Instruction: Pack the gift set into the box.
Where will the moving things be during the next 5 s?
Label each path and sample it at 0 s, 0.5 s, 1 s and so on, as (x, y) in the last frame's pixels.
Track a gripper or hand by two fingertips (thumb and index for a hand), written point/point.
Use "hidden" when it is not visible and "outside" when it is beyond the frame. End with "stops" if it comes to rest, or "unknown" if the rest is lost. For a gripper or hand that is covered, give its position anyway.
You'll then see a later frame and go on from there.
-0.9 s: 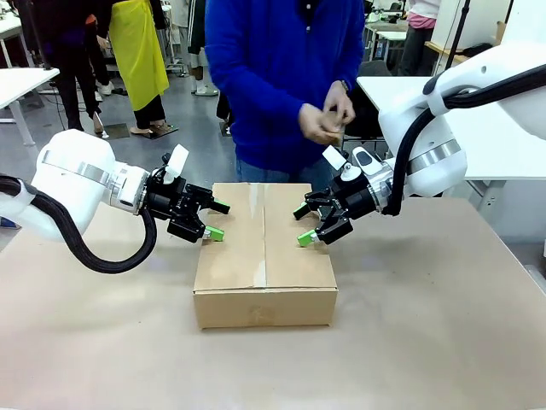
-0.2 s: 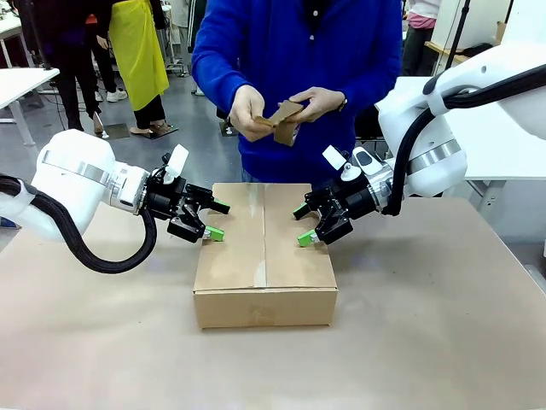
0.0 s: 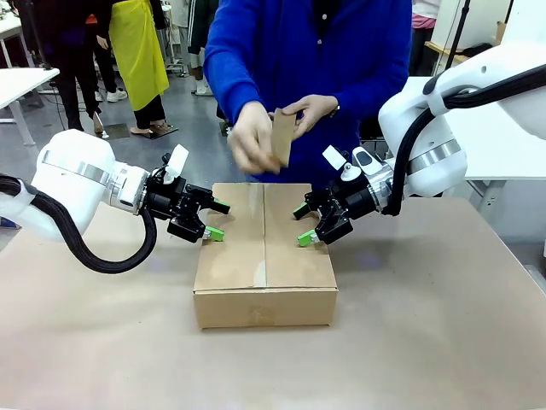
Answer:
brown packing tape strip: (282, 140) (272, 210) (269, 218) (266, 225) (265, 229) (265, 231) (265, 233) (265, 233) (265, 234) (265, 243) (265, 248)
hand on the left: (270, 155)/(278, 168) (263, 284)/(258, 290) (278, 287)/(265, 300) (293, 290)/(273, 309) (300, 277)/(276, 316) (298, 246)/(278, 294) (293, 222)/(278, 268) (290, 208)/(276, 251) (288, 197)/(275, 237) (288, 192)/(274, 228) (284, 165)/(273, 195)
hand on the right: (283, 111)/(291, 138) (270, 143)/(282, 170) (267, 150)/(280, 175) (263, 156)/(278, 180) (262, 160)/(277, 184) (261, 163)/(274, 188) (260, 162)/(272, 186) (261, 159)/(271, 179) (263, 159)/(268, 173) (267, 172)/(272, 184) (270, 169)/(270, 184)

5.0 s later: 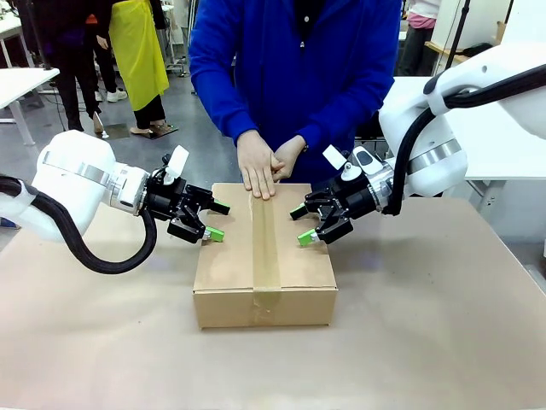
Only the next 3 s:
hand on the left: (284, 165)/(273, 195) (282, 171)/(271, 193) (281, 176)/(270, 191) outside outside outside (240, 184)/(234, 197)
hand on the right: (270, 169)/(270, 184) (303, 175)/(306, 189) (330, 181)/(335, 193) (331, 186)/(336, 195) (332, 191)/(337, 197) (326, 193)/(332, 198) (321, 194)/(328, 199)
robot's left gripper: (223, 238)/(229, 211) (223, 238)/(229, 211) (223, 237)/(229, 211) (223, 237)/(229, 211) (190, 213)/(204, 187) (27, 181)/(48, 158) (55, 177)/(78, 152)
robot's right gripper: (292, 219)/(299, 240) (291, 218)/(299, 240) (291, 218)/(299, 240) (291, 218)/(299, 240) (320, 181)/(332, 201) (466, 178)/(475, 193) (444, 166)/(455, 183)

